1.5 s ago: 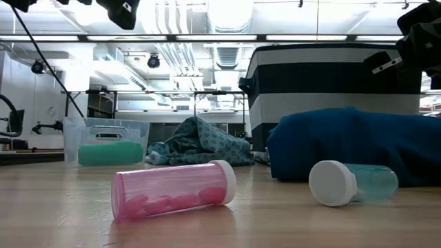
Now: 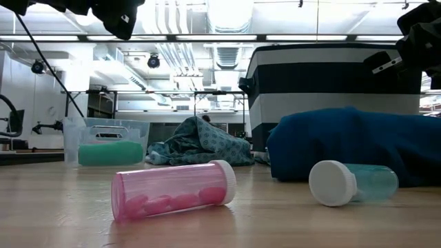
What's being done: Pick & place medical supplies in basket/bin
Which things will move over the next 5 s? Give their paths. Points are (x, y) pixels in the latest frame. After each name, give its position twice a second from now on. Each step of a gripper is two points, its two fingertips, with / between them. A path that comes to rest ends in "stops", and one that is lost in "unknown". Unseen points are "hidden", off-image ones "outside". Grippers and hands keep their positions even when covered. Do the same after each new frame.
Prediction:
robot's left gripper: (144, 0)/outside (144, 0)/outside (144, 1)/outside (144, 2)/outside (143, 2)/outside (143, 3)/outside (143, 3)/outside (142, 6)/outside (135, 29)/(122, 19) (131, 39)/(118, 30) (131, 40)/(118, 31)
robot's right gripper: (419, 30)/(419, 30) (401, 32)/(401, 32) outside outside outside outside outside outside outside outside outside

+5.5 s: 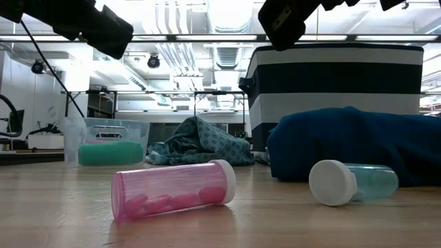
robot's right gripper: outside outside outside outside/(254, 12) outside/(254, 12) outside/(254, 12) outside/(260, 26) (316, 26)/(286, 65) (353, 40)/(316, 71) (390, 150)/(335, 160) (365, 186)/(320, 177)

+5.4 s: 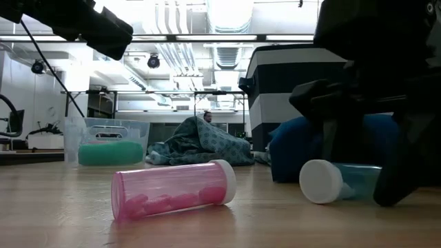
teal pill bottle with white cap: (347, 182) (351, 183) (346, 127) (340, 72) hidden hidden hidden hidden hidden hidden hidden
robot's right gripper: (385, 228)/(333, 209) (375, 220)/(340, 208) (360, 206)/(338, 200) (339, 132)/(319, 132) (436, 8)/(402, 27) outside outside outside outside outside outside

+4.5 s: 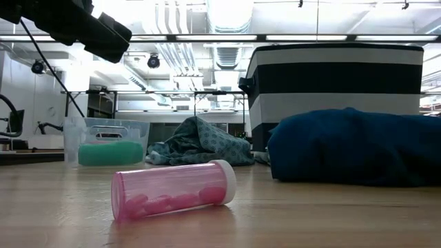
pink pill bottle with white cap: (174, 190) (174, 190) (174, 190) (174, 190) (174, 190) (174, 190) (174, 190) (174, 190) (177, 187) (184, 153) (237, 49)
robot's right gripper: outside outside outside (211, 46)/(194, 60) (171, 127)/(155, 123) (166, 179)/(155, 168) (177, 210)/(165, 194) (194, 227)/(179, 207) (191, 222)/(180, 209) (188, 206)/(180, 197) (238, 62)/(230, 74)

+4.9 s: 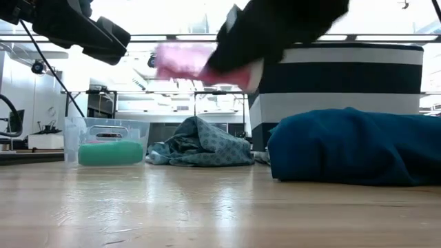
pink pill bottle with white cap: (208, 66) (317, 1) hidden hidden hidden hidden hidden hidden hidden hidden hidden
robot's right gripper: (214, 95)/(206, 102) (331, 2)/(314, 21) outside outside outside outside outside outside outside outside/(262, 7) (259, 44)/(256, 50)

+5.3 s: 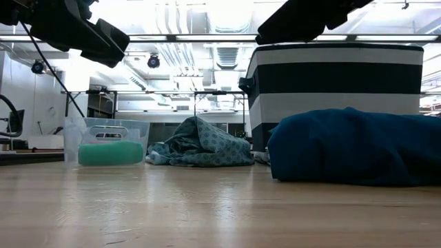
robot's left gripper: (122, 58)/(108, 52) (122, 58)/(109, 52) (123, 58)/(109, 52) (119, 61)/(120, 43) (48, 70)/(65, 60) outside/(20, 57) outside outside outside outside outside

